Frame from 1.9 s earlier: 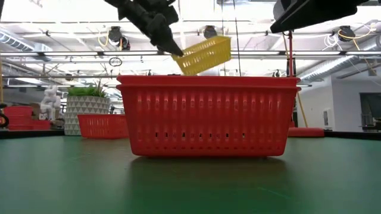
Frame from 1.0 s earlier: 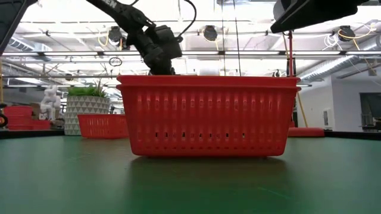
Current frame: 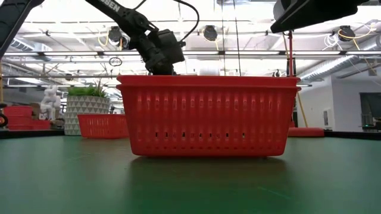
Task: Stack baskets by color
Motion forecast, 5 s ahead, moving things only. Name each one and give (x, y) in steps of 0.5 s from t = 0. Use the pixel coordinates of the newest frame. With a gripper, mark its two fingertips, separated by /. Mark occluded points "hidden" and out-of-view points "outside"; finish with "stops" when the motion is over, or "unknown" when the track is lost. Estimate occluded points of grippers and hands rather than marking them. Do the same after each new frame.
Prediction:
robot's left gripper: (179, 92)/(179, 92) (180, 99)/(179, 98) (182, 98)/(181, 97) (184, 97)/(183, 97) (174, 71)/(174, 70) (145, 41)/(144, 40) (130, 39)/(130, 38) (130, 32)/(129, 31) (131, 27)/(131, 26) (131, 33)/(131, 32) (134, 41)/(133, 41)
robot's right gripper: (282, 27)/(274, 30) (283, 27)/(274, 30) (283, 27)/(274, 30) (283, 28)/(274, 30) (283, 28)/(274, 31) (284, 28)/(276, 32) (306, 20)/(298, 28) outside outside outside outside

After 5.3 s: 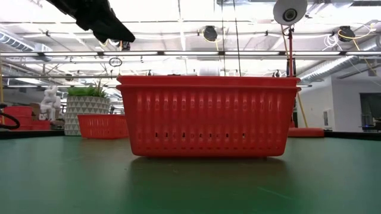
black plastic basket: hidden hidden hidden hidden (354, 32) (342, 20) (327, 16) (271, 37) (223, 48) (200, 61) (192, 73)
robot's right gripper: outside outside outside outside outside (371, 1)/(371, 2) (337, 13)/(337, 14) (276, 45)/(275, 45) (227, 50)/(227, 50) (207, 63)/(206, 63) (201, 72)/(201, 72)

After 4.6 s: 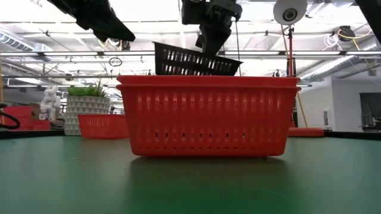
black plastic basket: (196, 64) (191, 75) hidden hidden hidden hidden hidden hidden hidden hidden hidden
robot's left gripper: (135, 39)/(135, 38) (135, 39)/(135, 38) (135, 39)/(135, 38) (135, 39)/(135, 38) (135, 39)/(135, 38) (135, 39)/(135, 38) (135, 39)/(135, 38) (136, 39)/(135, 39) (135, 42)/(134, 41) (133, 47)/(133, 46) (118, 38)/(118, 37)
robot's right gripper: (206, 66)/(206, 66) (203, 74)/(202, 74) (209, 92)/(209, 92) (206, 101)/(205, 101) (207, 104)/(206, 105) (208, 105)/(207, 106) (214, 100)/(212, 101) (247, 34)/(244, 38) (283, 33)/(280, 38) (294, 62)/(289, 66) (282, 42)/(277, 48)

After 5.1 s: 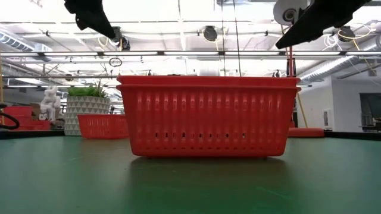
red plastic basket: (108, 126) (108, 126) (108, 126) (108, 126) (108, 126) (108, 126) (108, 126) (108, 126) (108, 126) (107, 122) (111, 104)
robot's left gripper: (115, 38)/(115, 37) (111, 33)/(111, 33) (113, 47)/(114, 47) (114, 60)/(114, 60) (101, 90)/(106, 91) (97, 106)/(102, 106) (96, 115)/(101, 116) (94, 119)/(100, 119) (97, 119)/(98, 119) (99, 109)/(99, 109) (105, 87)/(105, 87)
robot's right gripper: (283, 39)/(278, 45) (286, 31)/(282, 36) (289, 28)/(284, 33) (290, 28)/(285, 33) stops

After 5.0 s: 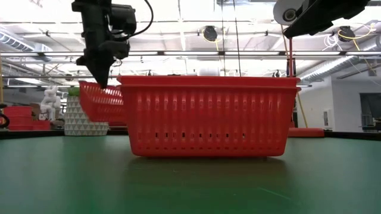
red plastic basket: (111, 104) (126, 63) (139, 24) hidden hidden hidden (213, 37) (212, 51) (210, 69) (209, 85) (208, 94)
robot's left gripper: (105, 87)/(105, 87) (119, 54)/(119, 54) outside outside outside (187, 2)/(187, 2) (191, 33)/(191, 33) (190, 39)/(190, 39) (190, 53)/(190, 52) (191, 66)/(191, 65) (194, 71)/(194, 65)
robot's right gripper: (293, 28)/(287, 33) (293, 28)/(287, 33) (293, 28)/(287, 33) (316, 4)/(308, 13) outside outside stops

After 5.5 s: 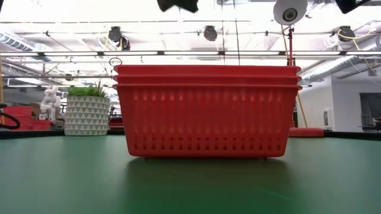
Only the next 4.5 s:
robot's left gripper: (196, 14)/(196, 7) outside outside (127, 20)/(126, 20) (125, 37)/(125, 37) (120, 57)/(120, 57) (108, 66)/(108, 66) (105, 66)/(105, 66) (106, 64)/(106, 64) (106, 62)/(106, 62)
robot's right gripper: outside outside outside outside (317, 27)/(317, 27) (314, 41)/(314, 41) (311, 49)/(311, 49) (308, 49)/(308, 49) (311, 41)/(311, 41) (312, 42)/(312, 42)

